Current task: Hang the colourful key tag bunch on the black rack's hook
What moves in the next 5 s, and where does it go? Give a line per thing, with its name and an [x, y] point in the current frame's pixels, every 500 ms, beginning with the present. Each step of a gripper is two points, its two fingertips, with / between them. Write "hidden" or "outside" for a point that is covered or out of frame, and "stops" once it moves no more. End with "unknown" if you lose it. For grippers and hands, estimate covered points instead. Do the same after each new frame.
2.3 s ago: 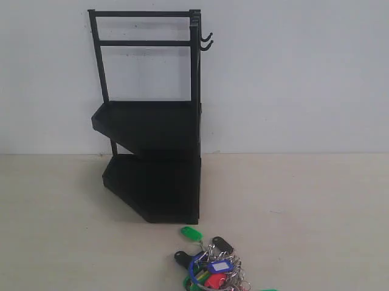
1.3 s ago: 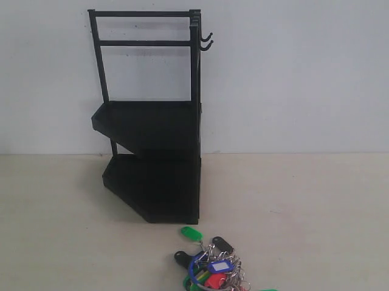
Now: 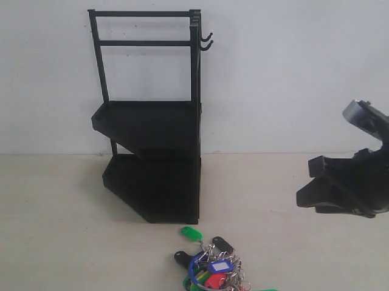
robot's right gripper: [293, 191]/[312, 199] [214, 245]/[231, 234] [195, 272]/[216, 246] outside/[212, 264] [194, 290]/[213, 261] outside/[217, 267] [206, 280]/[209, 276] [195, 214]/[196, 214] outside/[201, 274] [179, 290]/[197, 270] [187, 282]/[189, 279]

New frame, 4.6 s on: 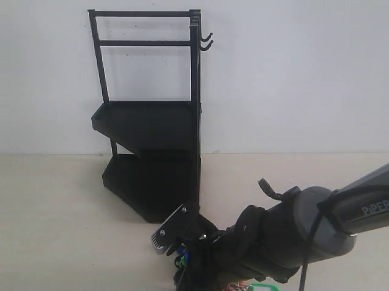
colourful key tag bunch: [212, 271] [211, 271] [187, 261] [185, 234] [199, 218] [197, 240] [203, 234] [231, 207] [245, 154] [260, 101] [238, 84]
robot's right gripper: [179, 290]/[197, 270] [186, 279]/[189, 277] [178, 228]/[179, 227] [182, 195]/[183, 194] [194, 175]/[195, 175] [200, 180]/[200, 180] [203, 175]/[203, 174] [243, 156]/[243, 156] [274, 106]/[274, 106] [267, 51]/[267, 51] [235, 45]/[236, 44]

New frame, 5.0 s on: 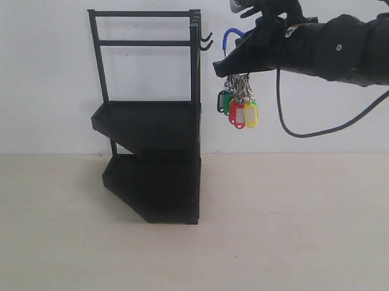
colourful key tag bunch: [238, 84] [215, 82] [216, 91] [207, 97] stops
robot's right gripper: [235, 45]/[236, 44] [218, 41]/[218, 41] [214, 51]/[214, 51] [205, 57]/[222, 49] [199, 51]/[231, 38] [215, 44]/[238, 35] [260, 61]/[288, 53] [352, 162]/[377, 152] outside [371, 106]/outside outside

